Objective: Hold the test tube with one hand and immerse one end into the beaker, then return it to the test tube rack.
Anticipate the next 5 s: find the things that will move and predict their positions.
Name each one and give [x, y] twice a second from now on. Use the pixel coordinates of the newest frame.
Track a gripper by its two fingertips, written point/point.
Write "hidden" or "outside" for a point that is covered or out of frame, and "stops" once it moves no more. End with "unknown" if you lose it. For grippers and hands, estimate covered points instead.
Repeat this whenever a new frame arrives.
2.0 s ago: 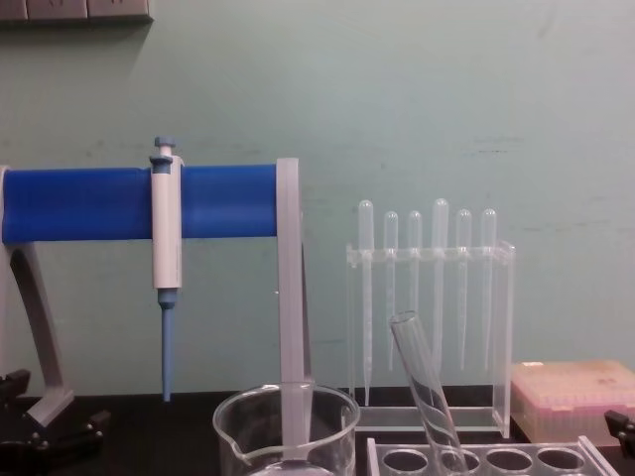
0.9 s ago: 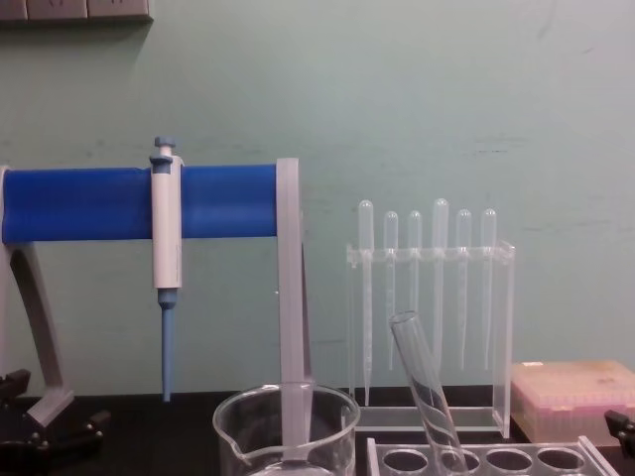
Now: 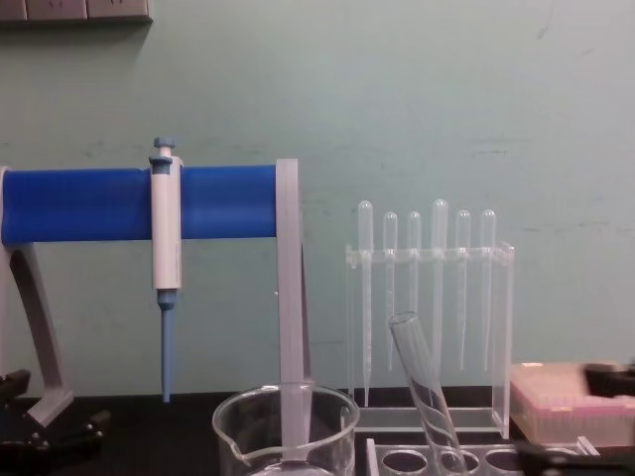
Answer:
glass test tube: [443, 430] [443, 430] [443, 430] [446, 420] [457, 376] [472, 303] [475, 290] stops
right black gripper: [585, 379]/[519, 458] [446, 356]/[378, 432] [416, 358]/[360, 413] [417, 353]/[383, 383] [431, 303]/[405, 318] [451, 224]/[428, 232] [455, 210]/[432, 215] stops

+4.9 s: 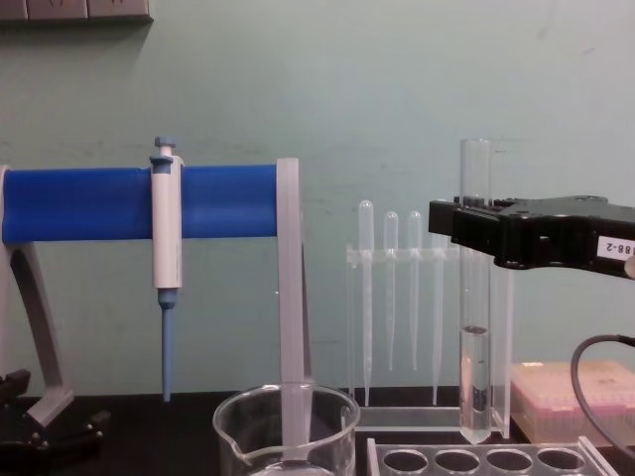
glass test tube: [475, 291] [475, 291] [475, 291] [474, 290] [473, 289] [361, 241] [320, 291] [304, 368] [294, 413] stops
right black gripper: [455, 211]/[432, 217] [455, 211]/[432, 217] [455, 211]/[432, 217] [455, 210]/[431, 216] [454, 209]/[430, 215] [346, 166]/[322, 168] [308, 219]/[281, 224] [293, 300]/[264, 309] [285, 347]/[254, 359] stops

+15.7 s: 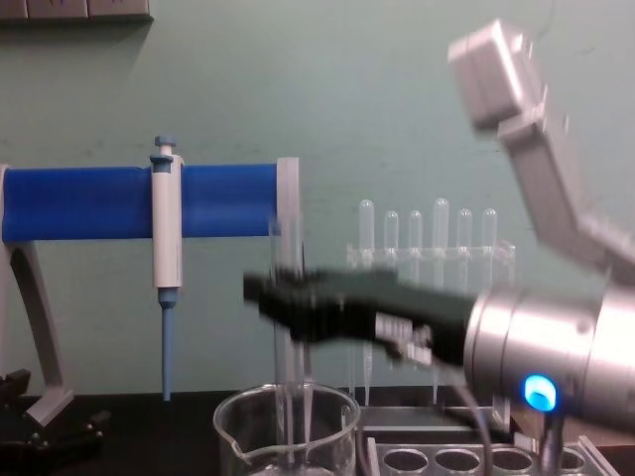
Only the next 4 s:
glass test tube: [289, 352] [351, 341] [413, 329] [462, 330] [456, 377] [450, 415] [446, 423] stops
right black gripper: [277, 281]/[246, 288] [337, 266]/[308, 273] [397, 251]/[371, 258] [443, 250]/[419, 257] [437, 304]/[413, 314] [432, 343]/[399, 363] [531, 360]/[476, 397] [607, 385]/[546, 433] [619, 415]/[569, 469]

